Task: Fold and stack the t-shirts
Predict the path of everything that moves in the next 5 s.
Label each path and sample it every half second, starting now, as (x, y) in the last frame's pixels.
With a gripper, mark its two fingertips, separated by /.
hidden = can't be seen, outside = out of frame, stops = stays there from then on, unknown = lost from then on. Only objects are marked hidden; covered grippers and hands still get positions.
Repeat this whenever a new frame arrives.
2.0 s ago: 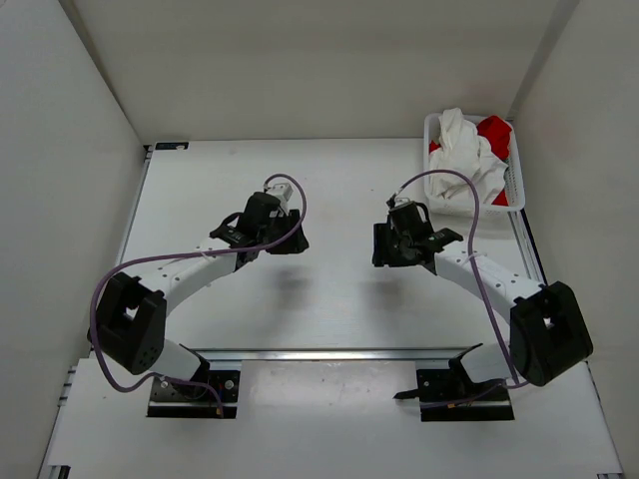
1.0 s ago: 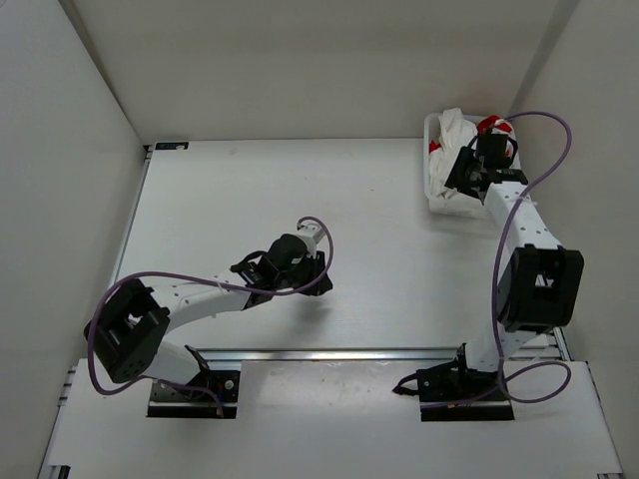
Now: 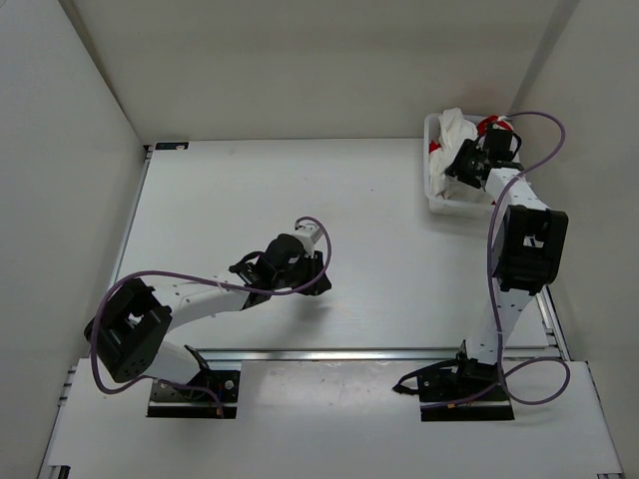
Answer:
white t-shirt: (465, 164) (462, 163) (425, 112) (397, 173) (370, 240) (360, 259) (360, 259) (360, 259) (360, 259) (360, 261) (360, 249)
robot's left gripper: (323, 283)/(332, 285) (322, 279)/(331, 281) (298, 248)/(307, 247) (247, 237)/(257, 232) (267, 262)/(279, 257) (277, 258)/(292, 253) (283, 252)/(298, 247) (283, 253)/(298, 248) (282, 252)/(298, 246) (286, 248)/(302, 242) (301, 245)/(304, 245)
robot's right gripper: (449, 170)/(459, 175) (458, 155)/(458, 155) (431, 18)/(431, 18) (411, 179)/(411, 179) (415, 196)/(429, 205) (383, 247)/(394, 247) (351, 277)/(361, 275) (343, 274)/(353, 271) (354, 271)/(355, 271) (383, 240)/(383, 240) (392, 243)/(392, 243)

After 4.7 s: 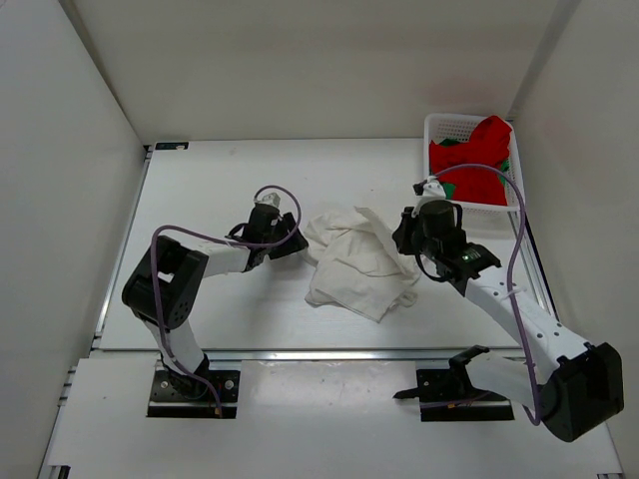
white t-shirt: (360, 261) (360, 242) (345, 230) (306, 231) (283, 232) (283, 232) (283, 232) (284, 226) (293, 204) (293, 164) (285, 117)
robot's left gripper: (291, 248)/(308, 243) (303, 241)/(303, 241) (229, 66)/(229, 66) (171, 229)/(187, 211) (180, 270)/(191, 257) (181, 284)/(187, 270) (182, 273)/(185, 265) (186, 245)/(186, 245) (176, 133)/(176, 133) (181, 123)/(181, 123) (184, 80)/(184, 80)
robot's right gripper: (394, 235)/(394, 235) (391, 242)/(391, 242) (393, 64)/(393, 64) (394, 221)/(394, 221) (401, 286)/(401, 286) (392, 292)/(392, 292) (392, 292)/(392, 292) (397, 279)/(397, 279) (410, 170)/(410, 170) (437, 97)/(437, 97) (439, 65)/(439, 65)

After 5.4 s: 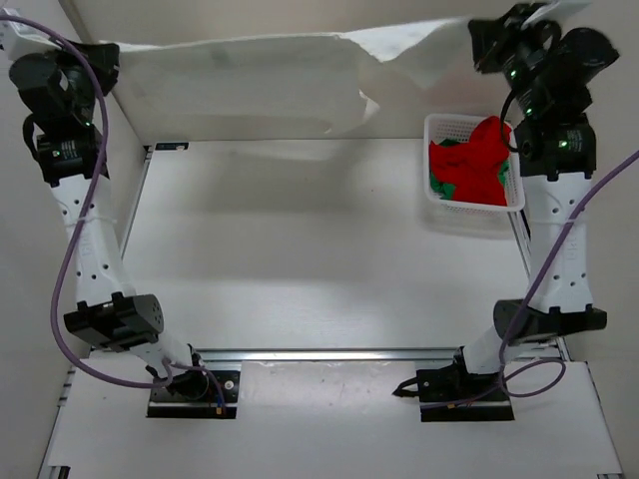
white t-shirt: (280, 82) (294, 199) (299, 232) (318, 219) (310, 170) (297, 207) (276, 92) (294, 171) (296, 230) (295, 240) (289, 235)
robot's left gripper: (111, 43)/(111, 43) (175, 241)/(175, 241) (185, 259)/(185, 259) (202, 212)/(202, 212) (110, 73)/(110, 73) (188, 121)/(188, 121) (94, 32)/(94, 32) (152, 168)/(152, 168) (182, 261)/(182, 261) (188, 273)/(188, 273) (178, 274)/(178, 274)
robot's right gripper: (470, 21)/(470, 21) (419, 269)/(419, 269) (418, 293)/(418, 293) (442, 257)/(442, 257) (484, 53)/(484, 53) (412, 99)/(412, 99) outside (428, 207)/(428, 207) (432, 278)/(432, 278) (414, 279)/(414, 279) (380, 201)/(380, 201)

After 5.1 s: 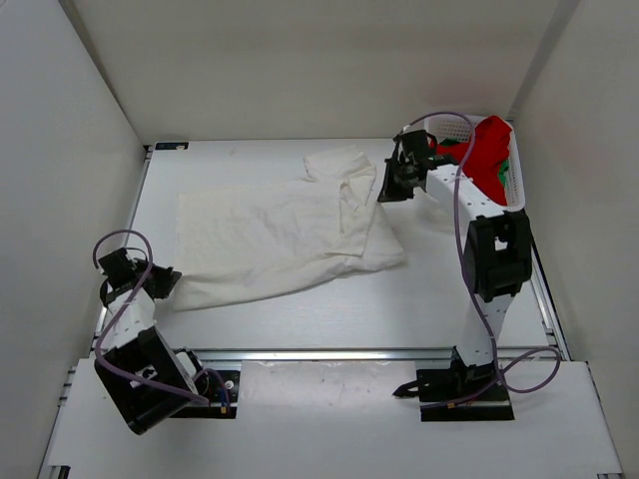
white t-shirt: (288, 234) (286, 232) (286, 232) (287, 231) (292, 233) (306, 242) stops
robot's left gripper: (178, 274)/(178, 274) (173, 281)/(177, 267) (195, 285)/(204, 273) (207, 296)/(213, 290) (218, 281)/(219, 281) (203, 293)/(209, 285) (231, 270)/(242, 262) (280, 282)/(290, 279) (306, 270)/(317, 269) (303, 258)/(313, 255) (282, 250)/(289, 243)
robot's right gripper: (379, 199)/(379, 199) (371, 184)/(376, 185) (405, 244)/(414, 247) (397, 245)/(402, 248) (408, 262)/(408, 262) (421, 289)/(427, 294) (386, 272)/(388, 273) (370, 274)/(373, 275) (382, 192)/(391, 194) (372, 205)/(382, 204) (381, 207)/(385, 207)

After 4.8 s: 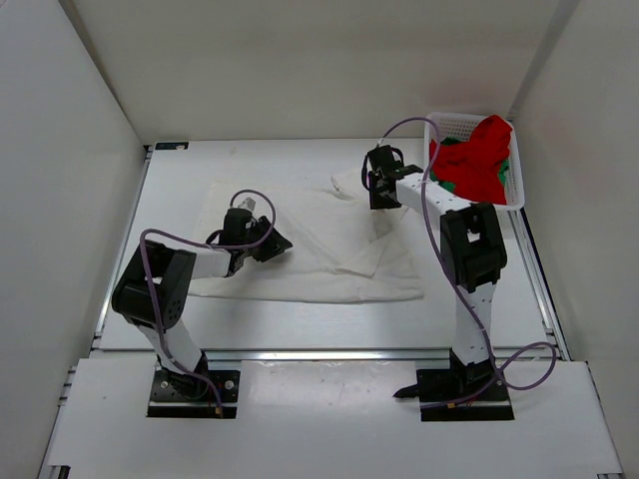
robot's left gripper: (284, 250)/(292, 244) (276, 248)/(283, 242) (269, 249)/(275, 241) (265, 248)/(270, 240) (291, 250)/(301, 245) (317, 286)/(327, 283) (315, 284)/(325, 281) (315, 285)/(325, 282) (310, 286)/(320, 284) (276, 283)/(285, 278) (261, 228)/(272, 221)
robot's right gripper: (379, 206)/(386, 205) (385, 208)/(385, 208) (414, 214)/(414, 214) (431, 231)/(432, 232) (394, 227)/(396, 227) (356, 266)/(364, 266) (360, 275)/(365, 276) (353, 241)/(353, 241) (346, 239)/(352, 238) (390, 290)/(390, 290) (384, 247)/(384, 247)

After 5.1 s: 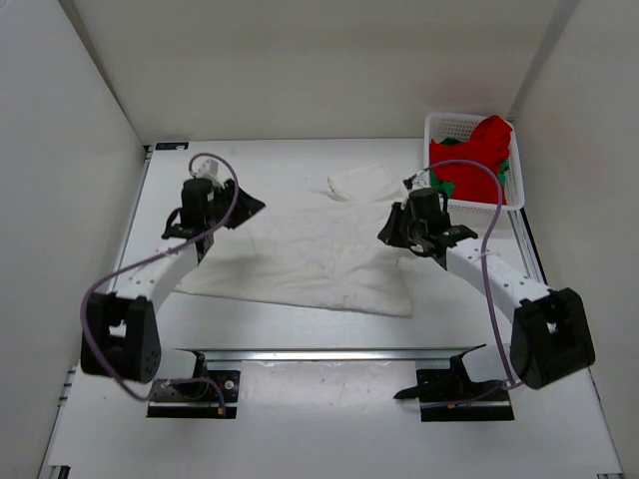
white t-shirt: (299, 245) (299, 245) (299, 245) (299, 245) (299, 245) (299, 245) (299, 244) (297, 242) (295, 255) (294, 262) (295, 267)
robot's left gripper: (254, 210)/(263, 204) (200, 184)/(209, 177) (204, 180)/(216, 174) (209, 178)/(210, 177) (215, 181)/(216, 181) (217, 175)/(218, 174) (218, 174)/(219, 173) (209, 170)/(210, 170) (195, 194)/(196, 193) (183, 202)/(184, 201) (181, 244)/(187, 235)
robot's right gripper: (379, 236)/(379, 236) (359, 252)/(359, 252) (358, 253)/(358, 253) (361, 224)/(368, 224) (371, 162)/(379, 164) (376, 162)/(386, 164) (379, 158)/(379, 158) (387, 152)/(387, 152) (396, 202)/(396, 202) (400, 244)/(400, 244) (403, 295)/(405, 295)

